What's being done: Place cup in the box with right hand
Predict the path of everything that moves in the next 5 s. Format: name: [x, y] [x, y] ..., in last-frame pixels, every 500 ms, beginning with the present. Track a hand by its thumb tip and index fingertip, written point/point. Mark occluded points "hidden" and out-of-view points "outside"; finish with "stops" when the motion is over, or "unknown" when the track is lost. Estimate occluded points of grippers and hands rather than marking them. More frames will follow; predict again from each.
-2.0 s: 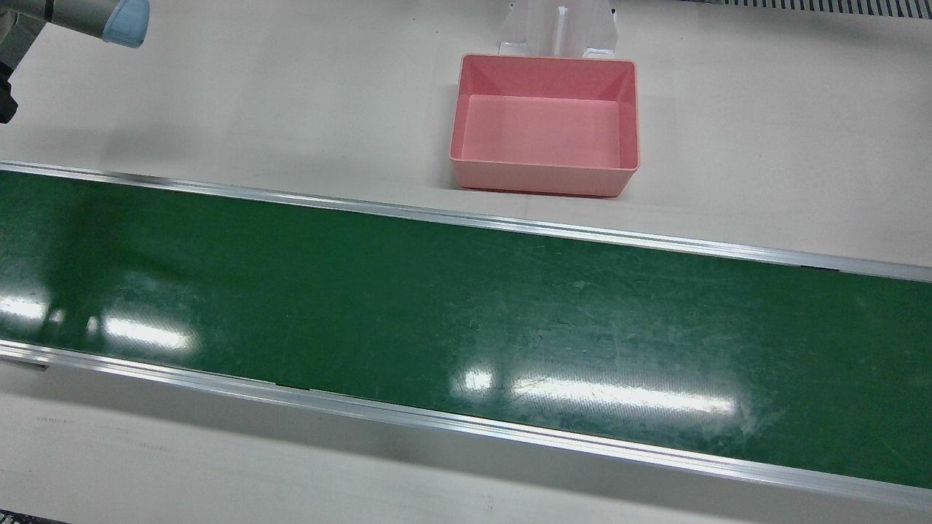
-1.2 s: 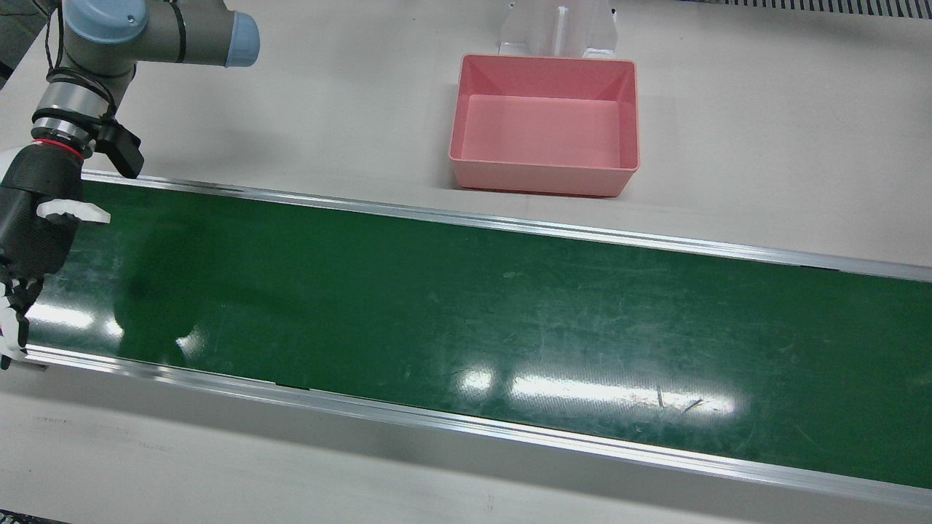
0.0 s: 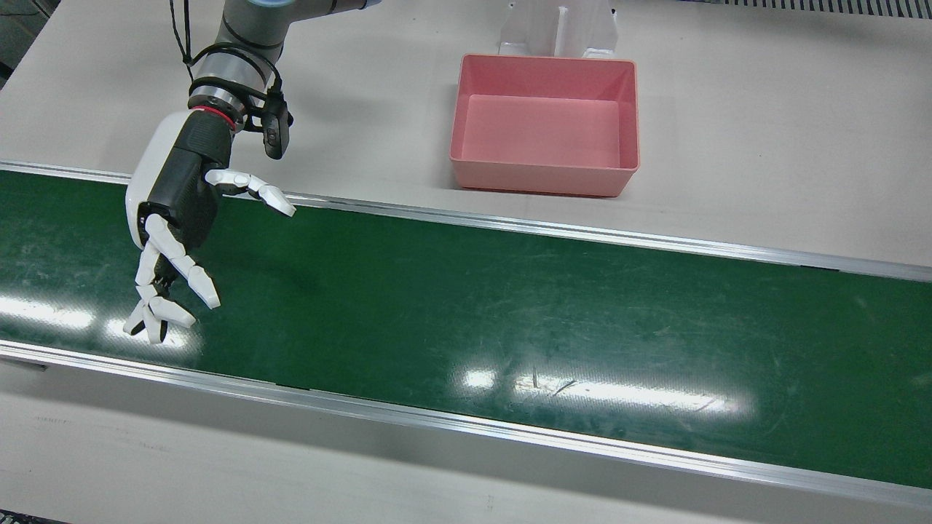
light blue plastic cup: hidden hidden [917, 364] [875, 358] [814, 349] [752, 341] [686, 331] [619, 321] [563, 314] [514, 307] [458, 300]
black and white robot hand: [293, 211]/[216, 304] [309, 231]/[235, 329] [325, 251]/[255, 353] [327, 253]/[255, 354] [322, 247]/[246, 345] [318, 241]/[239, 336] [318, 240]/[243, 337] [319, 238]/[247, 337] [319, 238]/[251, 338] stops

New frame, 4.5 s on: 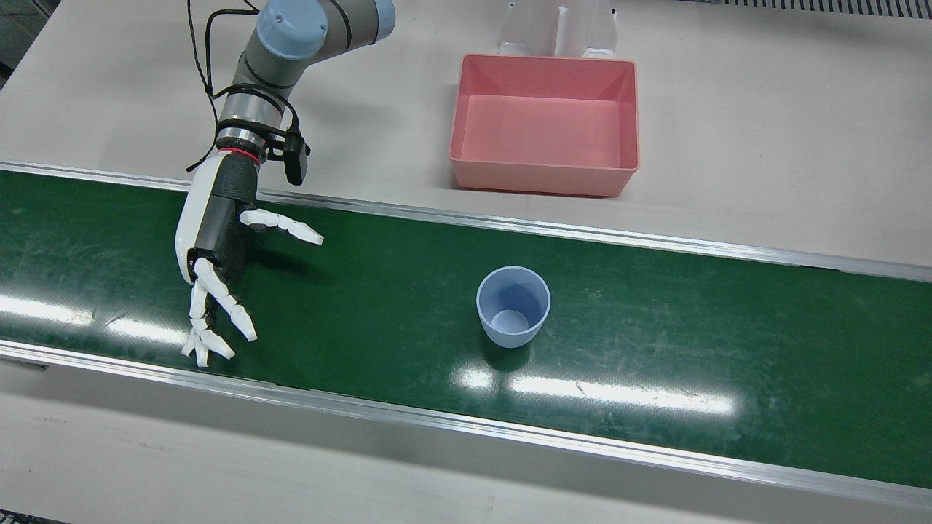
light blue plastic cup: [513, 307] [457, 300] [401, 292] [348, 285] [301, 275] [260, 266] [258, 262] [302, 111] [409, 68] [498, 39] [518, 63]
black and white robot hand: [320, 240]/[253, 338] [323, 242]/[257, 337] [326, 243]/[261, 336] [326, 246]/[264, 334] [317, 253]/[264, 328] [308, 259]/[265, 323] [306, 258]/[265, 323] [351, 96]/[334, 172] [420, 49]/[447, 123] [475, 12]/[535, 84] [475, 12]/[526, 81]

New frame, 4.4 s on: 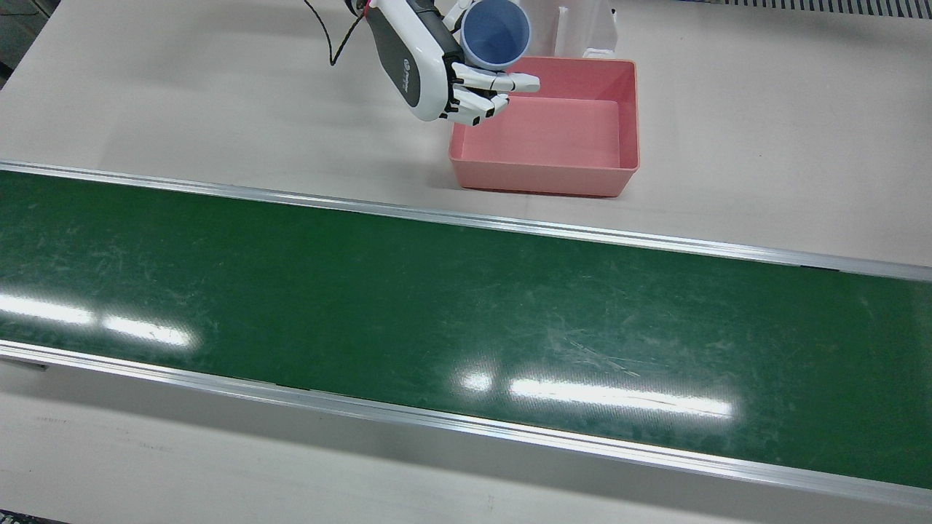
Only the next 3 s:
light blue plastic cup: [494, 33] [514, 58] [534, 83] [555, 108] [552, 104] [550, 101] [548, 98]
black and white robot hand: [475, 12]/[537, 84] [475, 12]/[528, 82] [476, 12]/[519, 80] [476, 12]/[510, 77] outside outside outside

